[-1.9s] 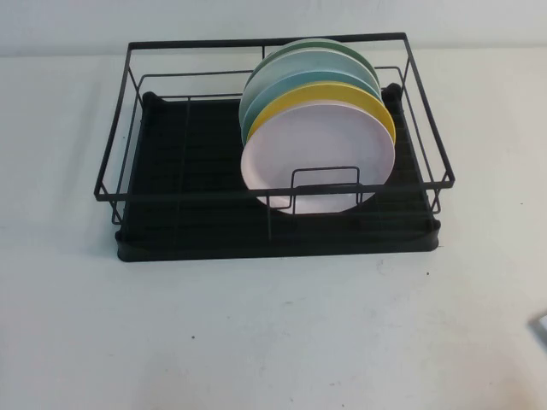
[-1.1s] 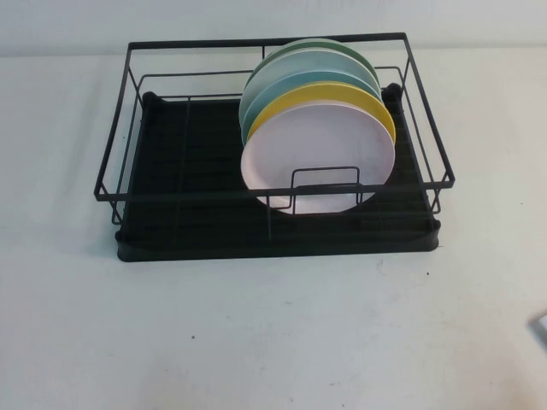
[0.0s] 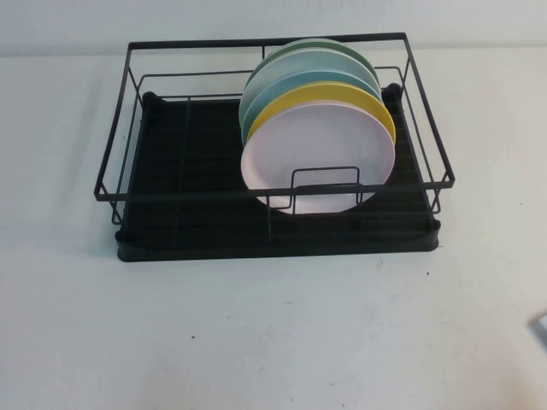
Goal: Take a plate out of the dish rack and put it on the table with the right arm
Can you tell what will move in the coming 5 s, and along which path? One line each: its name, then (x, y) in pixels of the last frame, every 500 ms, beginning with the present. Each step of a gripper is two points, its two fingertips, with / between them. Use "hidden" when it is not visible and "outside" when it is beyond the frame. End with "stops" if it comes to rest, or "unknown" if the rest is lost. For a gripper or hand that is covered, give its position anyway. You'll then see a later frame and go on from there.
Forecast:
pink plate: (318, 157) (318, 157) (318, 157) (318, 157) (318, 157) (318, 157) (318, 157) (318, 157) (318, 157) (324, 144) (339, 110)
robot's right gripper: outside outside outside outside (479, 99)/(479, 99) (369, 105)/(377, 94) (353, 127)/(362, 104) (349, 122)/(358, 99) (336, 128)/(344, 104) (339, 119)/(342, 111) (351, 52)/(354, 43)

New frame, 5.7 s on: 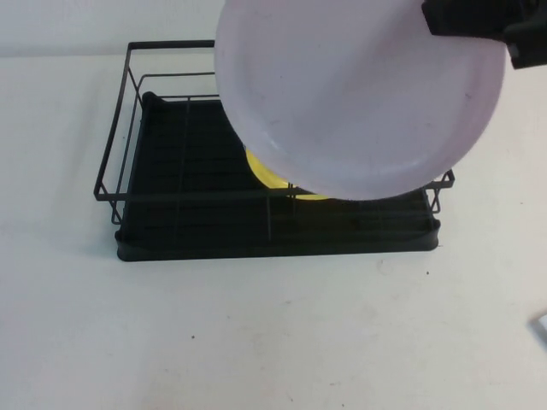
pink plate: (360, 63) (343, 149) (327, 235) (316, 306) (321, 313) stops
robot's right gripper: (431, 18)/(438, 11) (400, 268)/(408, 268) (376, 292)/(383, 294) (369, 292)/(376, 294) (372, 286)/(402, 291) (418, 254)/(420, 253) (479, 347)/(480, 347) outside outside outside outside

